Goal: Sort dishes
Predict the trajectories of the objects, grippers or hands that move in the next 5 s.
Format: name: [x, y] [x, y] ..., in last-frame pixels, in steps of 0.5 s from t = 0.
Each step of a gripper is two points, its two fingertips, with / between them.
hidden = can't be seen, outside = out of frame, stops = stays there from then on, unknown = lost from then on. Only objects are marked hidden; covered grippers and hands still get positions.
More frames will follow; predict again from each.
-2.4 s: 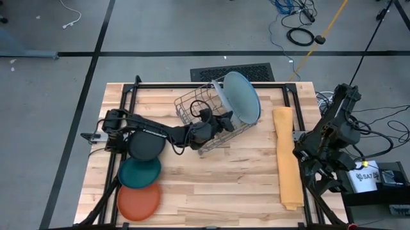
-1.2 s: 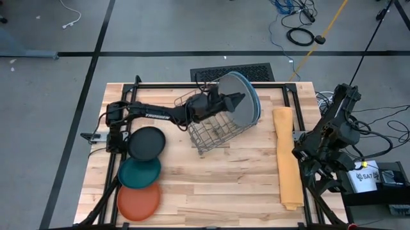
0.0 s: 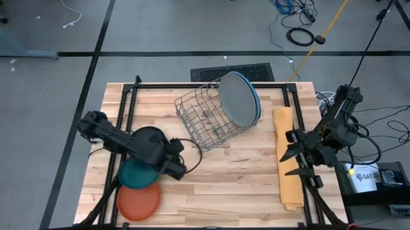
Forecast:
black plate: [146, 144] [146, 144] [146, 144] [146, 141] [165, 139] [198, 112] [219, 104] [223, 106] stops
robot's left gripper: [171, 144]/[176, 152] [160, 147]/[164, 155] [157, 149]/[162, 156] [157, 151]/[157, 152] [174, 151]/[174, 151] [199, 130]/[199, 131] [235, 116]/[235, 116] [232, 110]/[232, 110] stops

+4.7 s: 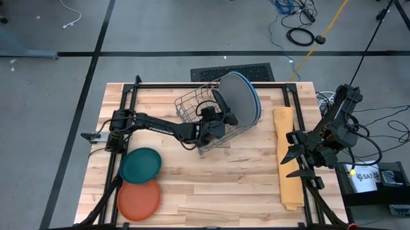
black plate: [222, 108] [222, 107] [226, 103] [223, 109] [224, 110] [225, 111] [228, 111] [231, 111] stops
robot's left gripper: [229, 109]/[230, 109] [230, 109]/[230, 109] [233, 107]/[233, 107] [227, 111]/[227, 111] [231, 111]/[231, 111] [230, 110]/[231, 110] [235, 110]/[240, 109] [239, 108]/[246, 109] [231, 108]/[238, 107] [237, 110]/[243, 110] [234, 106]/[240, 105]

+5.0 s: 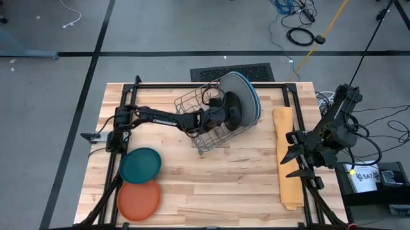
robot's left gripper: [234, 106]/[240, 106] [234, 102]/[240, 102] [236, 104]/[241, 104] [241, 105]/[241, 105] [245, 109]/[245, 109] [239, 111]/[239, 111] [231, 111]/[231, 111] [236, 106]/[236, 106] [235, 106]/[235, 106] [234, 108]/[234, 108] [233, 108]/[234, 107]

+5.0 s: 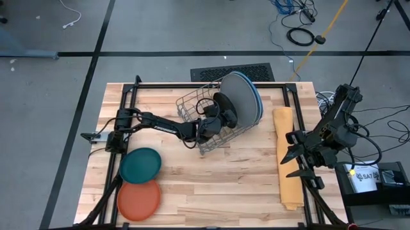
teal plate: [140, 165] [140, 165] [140, 165] [140, 165] [140, 165] [140, 165] [140, 165] [141, 162] [168, 153] [198, 141] [209, 121]
robot's left gripper: [233, 108]/[234, 107] [231, 109]/[237, 107] [239, 106]/[245, 110] [229, 131]/[232, 143] [175, 167]/[181, 177] [154, 174]/[159, 183] [152, 172]/[157, 180] [153, 174]/[153, 175] [163, 173]/[163, 173] [207, 159]/[207, 159] [236, 111]/[236, 111]

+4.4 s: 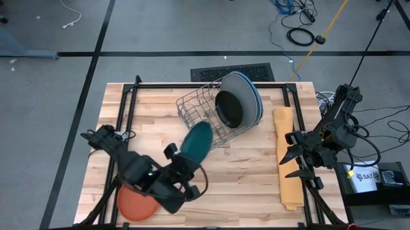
teal plate: [196, 145] [207, 125] [217, 104] [220, 109] [221, 112] stops
robot's left gripper: [200, 164]/[200, 164] [232, 117]/[232, 117] [228, 110]/[228, 110] [230, 113]/[230, 113] [230, 113]/[230, 113] [229, 113]/[229, 113] [231, 115]/[235, 115] [236, 111]/[243, 112] [220, 129]/[225, 137] [179, 184]/[183, 192] [159, 205]/[164, 212]

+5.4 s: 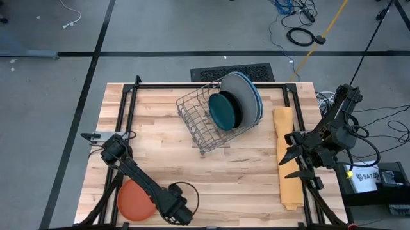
orange plate: [138, 198] [138, 196] [167, 177] [203, 129] [212, 112] [236, 115] [242, 109] [254, 119] [244, 99] [219, 80] [215, 100]
robot's left gripper: [157, 201]/[162, 208] [153, 202]/[157, 207] [178, 196]/[178, 196] [211, 152]/[211, 152] [228, 123]/[228, 123] [243, 130]/[243, 130] [257, 131]/[257, 131] [260, 146]/[260, 146] [239, 139]/[239, 139] [215, 108]/[215, 108] [218, 111]/[218, 111]

